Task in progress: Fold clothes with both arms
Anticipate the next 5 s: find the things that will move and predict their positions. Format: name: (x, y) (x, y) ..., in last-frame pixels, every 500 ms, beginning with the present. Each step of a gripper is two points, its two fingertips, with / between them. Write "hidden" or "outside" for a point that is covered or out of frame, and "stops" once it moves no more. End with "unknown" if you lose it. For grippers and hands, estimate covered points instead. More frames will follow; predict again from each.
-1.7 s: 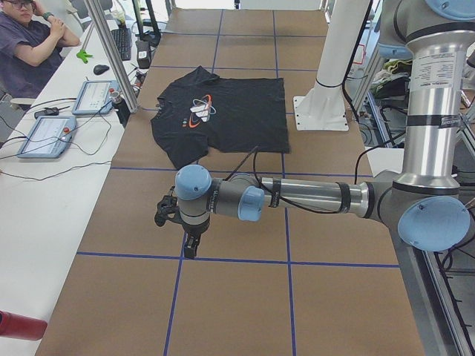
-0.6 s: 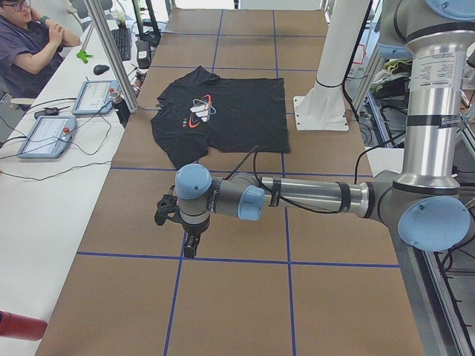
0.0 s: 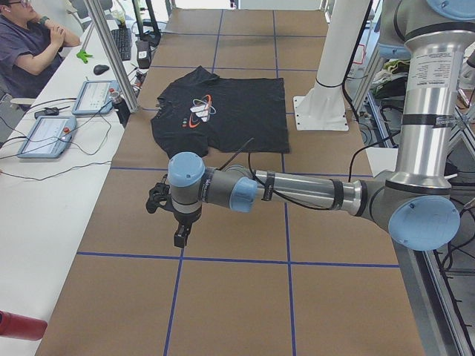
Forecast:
robot's left gripper: (184, 244)/(194, 219) (173, 228)/(185, 205) (155, 208)/(167, 185) (151, 205)/(163, 182) (148, 206)/(160, 184) (151, 184)/(160, 163) (156, 161)/(163, 142) (156, 153)/(163, 135) stops
robot's right gripper: (234, 8)/(234, 3) (222, 12)/(221, 7) (208, 23)/(205, 18) (201, 43)/(197, 38) (199, 56)/(195, 50) (198, 59)/(194, 53) (199, 64)/(195, 58) (201, 68)/(198, 63) (201, 69)/(199, 65) (200, 68)/(199, 68) (196, 68)/(196, 68)

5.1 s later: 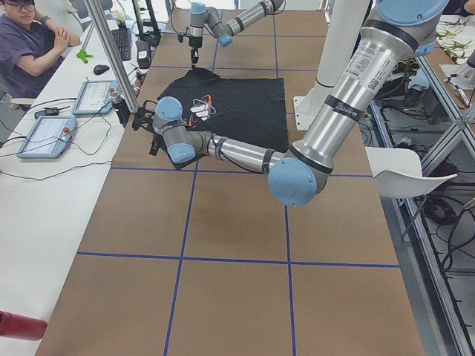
robot's left gripper: (154, 151)/(161, 133) (154, 152)/(161, 133) (154, 151)/(161, 133) (157, 149)/(164, 131) (165, 156)/(170, 140) (167, 164)/(173, 149) (173, 167)/(177, 155) (175, 167)/(179, 156) (176, 170)/(180, 160) (176, 169)/(180, 161) (178, 165)/(178, 165)
robot's right gripper: (195, 69)/(195, 69) (188, 83)/(188, 83) (182, 89)/(182, 89) (179, 88)/(179, 85) (175, 79)/(177, 75) (175, 79)/(177, 75) stops

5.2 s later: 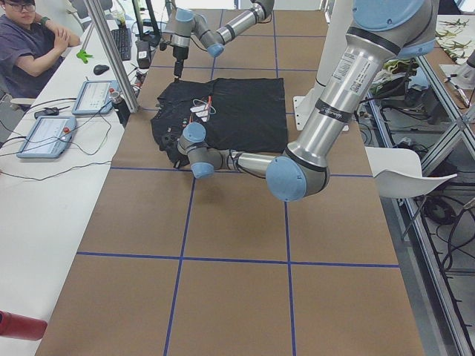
robot's left gripper: (177, 162)/(177, 162) (180, 146)/(180, 146) (182, 127)/(182, 126) (184, 112)/(184, 112) (184, 110)/(184, 110) (183, 107)/(183, 107) (178, 109)/(178, 109) (177, 108)/(177, 105) (178, 109)/(178, 96) (190, 109)/(191, 92) (212, 121)/(212, 103)
robot's right gripper: (177, 83)/(180, 78) (178, 83)/(180, 78) (180, 76)/(182, 72) (183, 71)/(185, 67) (184, 70)/(186, 66) (185, 70)/(186, 66) (185, 70)/(186, 66) (185, 70)/(187, 66) (186, 70)/(187, 66) (196, 67)/(198, 63) (215, 60)/(218, 58)

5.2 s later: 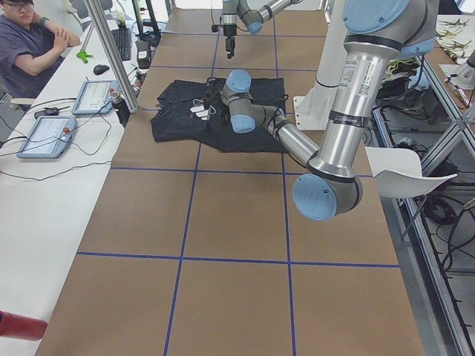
robot's left gripper: (221, 122)/(221, 103) (226, 117)/(226, 98) (225, 114)/(227, 95) (225, 113)/(226, 94) (225, 114)/(226, 95) (226, 114)/(226, 95) (225, 114)/(226, 95) (225, 114)/(226, 95) (225, 115)/(226, 96) (230, 117)/(231, 99) (255, 135)/(255, 118)
robot's right gripper: (230, 59)/(233, 57) (255, 64)/(258, 61) (276, 77)/(276, 73) (284, 80)/(284, 76) (285, 80)/(285, 76) (284, 81)/(284, 77) (284, 81)/(284, 77) (284, 81)/(284, 79) (283, 79)/(283, 79) (279, 75)/(279, 75) (278, 71)/(278, 71)

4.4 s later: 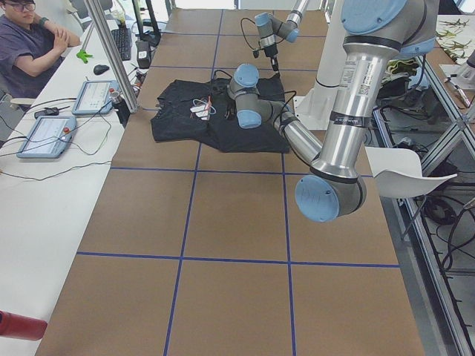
black printed T-shirt: (222, 114) (222, 114) (223, 113) (223, 113) (223, 113) (223, 113) (223, 113) (223, 112) (223, 112) (230, 109) (236, 107)
robot's left gripper: (227, 116)/(228, 97) (249, 131)/(249, 113) (271, 145)/(271, 128) (282, 149)/(281, 134) (285, 150)/(284, 136) (286, 152)/(285, 137) (287, 152)/(286, 139) (287, 149)/(286, 142) (286, 143)/(286, 142) (288, 140)/(288, 140) (296, 127)/(296, 127)
robot's right gripper: (280, 76)/(280, 76) (278, 72)/(278, 72) (277, 68)/(277, 68) (277, 68)/(277, 68) (277, 68)/(277, 68) (276, 68)/(276, 68) (276, 68)/(276, 67) (276, 67)/(276, 67) (276, 67)/(276, 67) (282, 60)/(282, 60) (291, 52)/(291, 52)

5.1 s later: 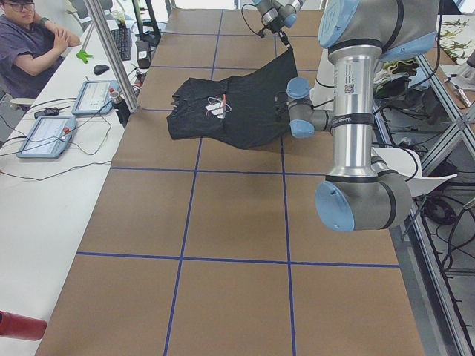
black printed T-shirt: (237, 106) (237, 105) (233, 106) (226, 108) (222, 107) (219, 106) (216, 106) (213, 107) stops
robot's left gripper: (299, 124)/(299, 124) (305, 112)/(305, 112) (284, 106)/(284, 106) (251, 108)/(250, 108) (227, 113)/(227, 113) (211, 118)/(211, 118) (203, 123)/(203, 123) (193, 124)/(193, 124) (187, 127)/(187, 126) (185, 130)/(185, 130) (183, 124)/(183, 124)
robot's right gripper: (293, 51)/(293, 51) (290, 48)/(290, 48) (272, 47)/(272, 47) (255, 43)/(255, 44) (237, 46)/(237, 46) (224, 51)/(224, 51) (215, 54)/(215, 54) (208, 53)/(208, 53) (204, 55)/(204, 55) stops

